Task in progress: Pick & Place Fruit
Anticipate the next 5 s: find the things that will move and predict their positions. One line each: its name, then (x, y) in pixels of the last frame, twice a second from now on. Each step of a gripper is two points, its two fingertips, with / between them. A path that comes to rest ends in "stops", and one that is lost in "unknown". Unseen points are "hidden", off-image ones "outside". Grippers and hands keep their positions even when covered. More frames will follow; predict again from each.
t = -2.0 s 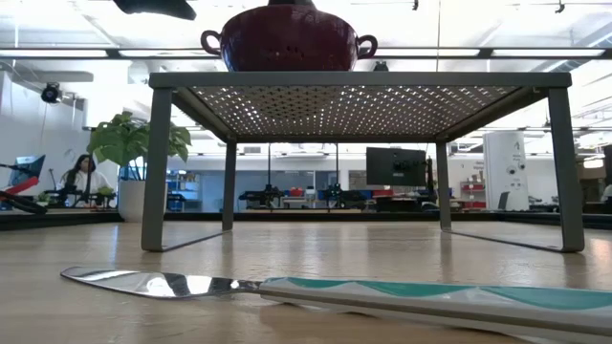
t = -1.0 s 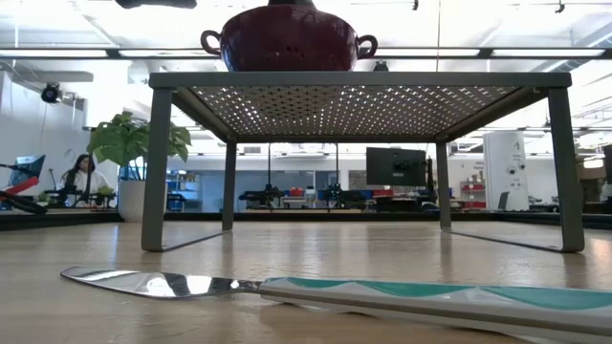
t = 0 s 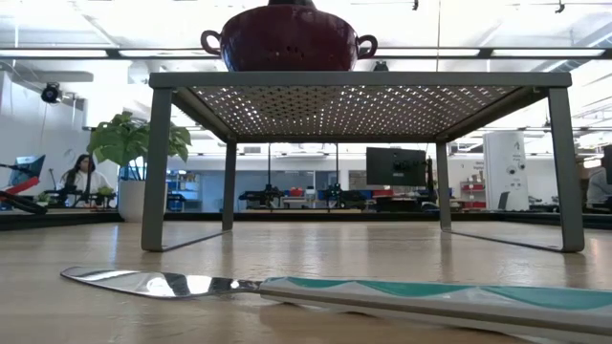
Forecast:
maroon colander: (289, 41) (289, 41) (289, 41) (289, 41) (289, 41) (289, 41) (289, 41) (289, 41) (296, 40) (305, 38) (307, 37)

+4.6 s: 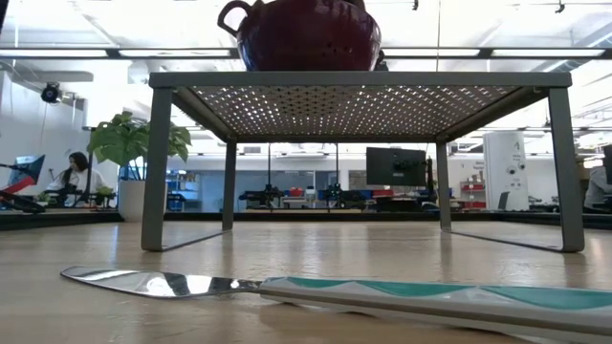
robot's left gripper: outside outside outside outside outside outside outside outside outside outside (98, 34)/(69, 3)
robot's right gripper: outside outside outside outside outside outside outside (574, 13)/(494, 78) (533, 59)/(476, 112) (546, 132)/(481, 166) (563, 189)/(499, 200)

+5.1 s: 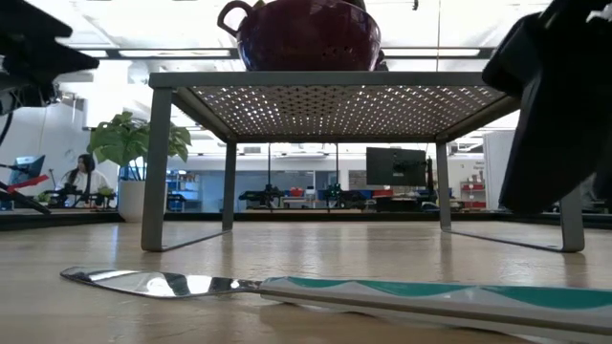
maroon colander: (307, 37) (307, 37) (307, 37) (307, 37) (307, 37) (307, 37) (307, 37) (307, 37) (307, 37) (294, 39) (291, 39)
knife with teal and white handle: (352, 298) (352, 298) (332, 300) (309, 265) hidden hidden (501, 39) (507, 52) (489, 67) (467, 72) (463, 73)
gray perforated metal rack: (356, 149) (356, 149) (356, 149) (356, 149) (356, 149) (356, 149) (356, 149) (356, 149) (356, 149) (340, 149) (337, 149)
robot's left gripper: (97, 48)/(69, 19) (97, 63)/(70, 38) (96, 64)/(69, 38) (96, 64)/(69, 38) (96, 64)/(69, 38) (96, 64)/(69, 39) (96, 65)/(69, 39) (96, 65)/(69, 39) (96, 65)/(69, 39) (97, 78)/(70, 57) (97, 97)/(72, 85)
robot's right gripper: (563, 199)/(499, 208) (566, 305)/(494, 281) outside/(488, 320) outside/(573, 342) outside outside outside (522, 49)/(525, 52) (478, 78)/(483, 80) (449, 90)/(454, 93) (439, 88)/(452, 94)

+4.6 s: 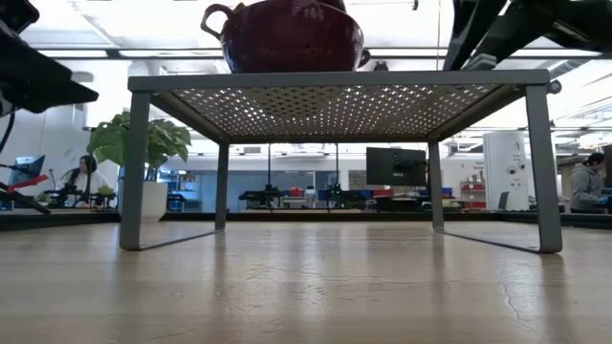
robot's left gripper: (97, 83)/(71, 65) (98, 103)/(72, 93) (97, 112)/(72, 104) (98, 112)/(72, 106) (98, 109)/(70, 110) (99, 108)/(71, 110) (106, 81)/(89, 75) outside outside (182, 22)/(157, 14) (154, 65)/(117, 64)
robot's right gripper: (444, 90)/(449, 92) (438, 87)/(453, 94) (456, 33)/(471, 41) (475, 13)/(475, 13) (478, 35)/(478, 35) (495, 59)/(495, 59) (497, 67)/(497, 67) stops

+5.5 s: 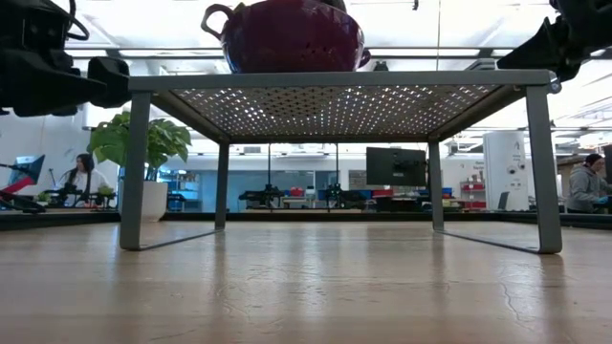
robot's right gripper: (496, 67)/(496, 67) (496, 68)/(496, 68) (468, 75)/(468, 75) (461, 98)/(461, 98) stops

